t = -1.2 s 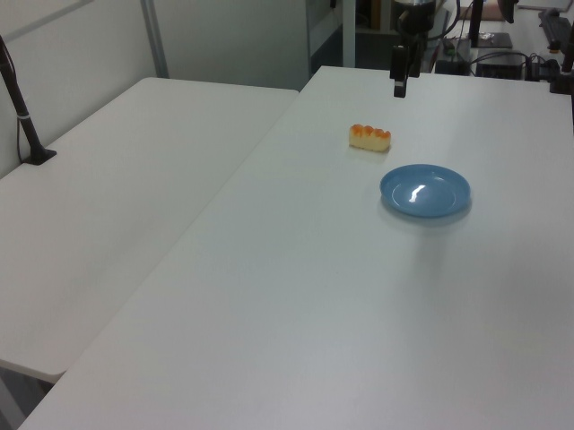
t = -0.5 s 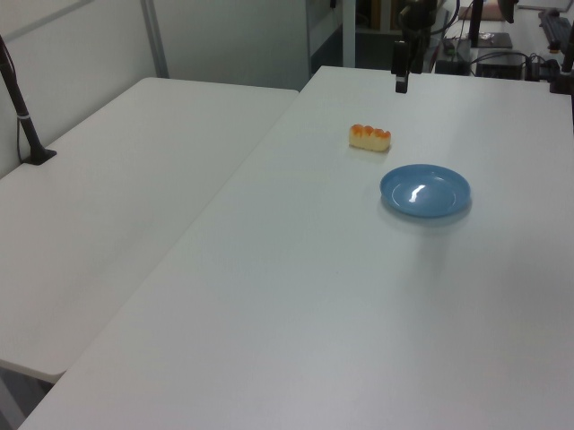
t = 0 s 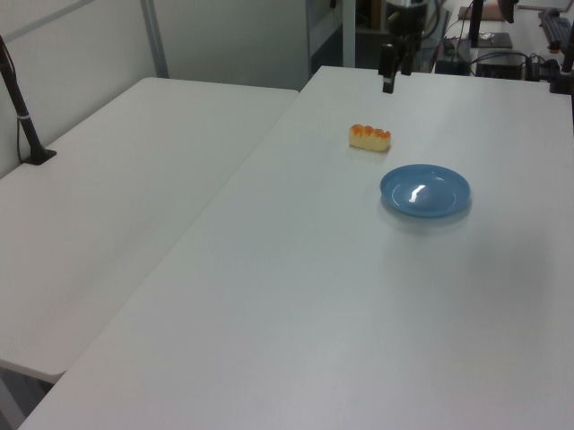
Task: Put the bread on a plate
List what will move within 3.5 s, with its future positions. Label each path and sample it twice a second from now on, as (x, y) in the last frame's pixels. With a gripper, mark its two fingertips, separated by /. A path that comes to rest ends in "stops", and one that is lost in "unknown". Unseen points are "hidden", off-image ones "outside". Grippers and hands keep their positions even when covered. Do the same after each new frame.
bread loaf: (370, 138) (370, 138) (370, 138) (371, 132) (384, 126) (413, 160) (421, 192) (424, 193)
gripper: (406, 75)/(389, 92) (391, 92)/(373, 109) (389, 124)/(373, 142) (377, 132)/(368, 143) (395, 123)/(392, 128) (421, 161)/(419, 168) (427, 171)/(424, 190) (408, 129)/(398, 149)

